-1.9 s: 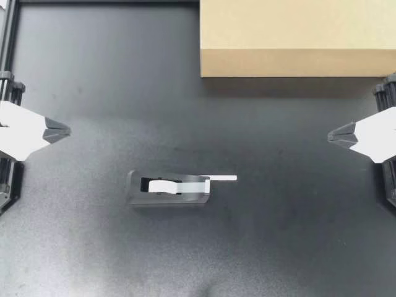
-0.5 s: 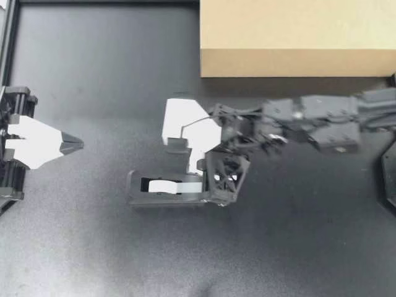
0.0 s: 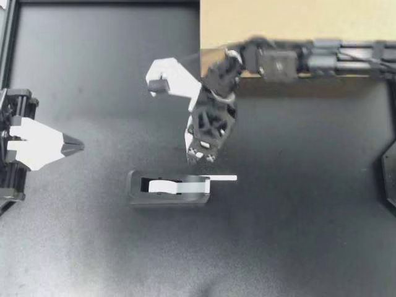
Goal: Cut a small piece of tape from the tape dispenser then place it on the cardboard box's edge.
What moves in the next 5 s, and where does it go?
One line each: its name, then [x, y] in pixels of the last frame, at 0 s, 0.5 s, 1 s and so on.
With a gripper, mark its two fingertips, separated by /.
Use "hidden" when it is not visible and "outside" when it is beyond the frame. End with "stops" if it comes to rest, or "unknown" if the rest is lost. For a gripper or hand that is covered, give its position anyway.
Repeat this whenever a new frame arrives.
small piece of white tape: [196, 187] [196, 187] [196, 187] [196, 187] [196, 187] [198, 186] [210, 186] [222, 186] [222, 189] [229, 173] [217, 164]
robot's left gripper: [73, 148]/[73, 148] [74, 148]/[74, 148] [74, 149]/[74, 149] [74, 149]/[74, 149] [74, 149]/[74, 149] [74, 149]/[74, 149] [74, 149]/[74, 149] [74, 149]/[74, 149] [74, 149]/[74, 149] [87, 153]/[87, 153] [127, 149]/[127, 153]
robot's right gripper: [193, 161]/[193, 161] [186, 172]/[190, 156] [188, 181]/[193, 167] [190, 191]/[193, 178] [192, 188]/[193, 185] [190, 185]/[190, 184] [212, 188]/[213, 186] [216, 185]/[217, 183] [220, 184]/[220, 183] [225, 171]/[225, 170] [215, 158]/[215, 156]

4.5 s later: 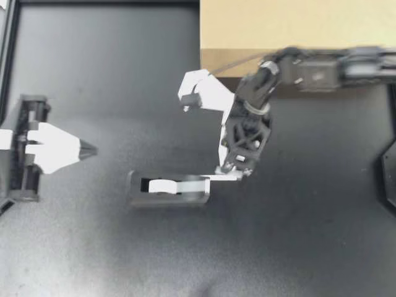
small piece of white tape: [229, 173] [217, 164] [204, 156] [192, 148] [191, 147] [191, 147] [191, 147] [199, 84] [204, 48] [206, 41] [205, 42]
robot's left gripper: [87, 153]/[87, 153] [127, 149]/[127, 153] [164, 131]/[164, 163] [174, 131]/[174, 162] [174, 139]/[174, 155] [174, 146]/[174, 149] [174, 147]/[174, 148] [179, 124]/[179, 124] [195, 41]/[195, 41] [193, 38]/[193, 38] [192, 42]/[192, 42]
robot's right gripper: [225, 171]/[225, 170] [215, 158]/[215, 156] [200, 139]/[200, 137] [194, 146]/[194, 144] [193, 146]/[193, 144] [193, 145]/[193, 143] [192, 154]/[193, 135] [213, 130]/[216, 104] [240, 56]/[244, 48] [220, 42]/[221, 42] [211, 43]/[211, 43]

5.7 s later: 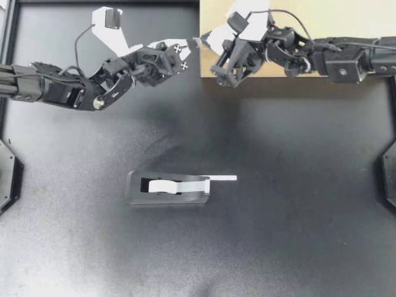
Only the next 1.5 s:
robot's left gripper: [191, 45]/[191, 45] [178, 48]/[191, 47] [175, 79]/[186, 92] [172, 120]/[177, 145]
robot's right gripper: [207, 39]/[208, 38] [204, 32]/[205, 31] [204, 59]/[204, 58] [224, 124]/[224, 124]

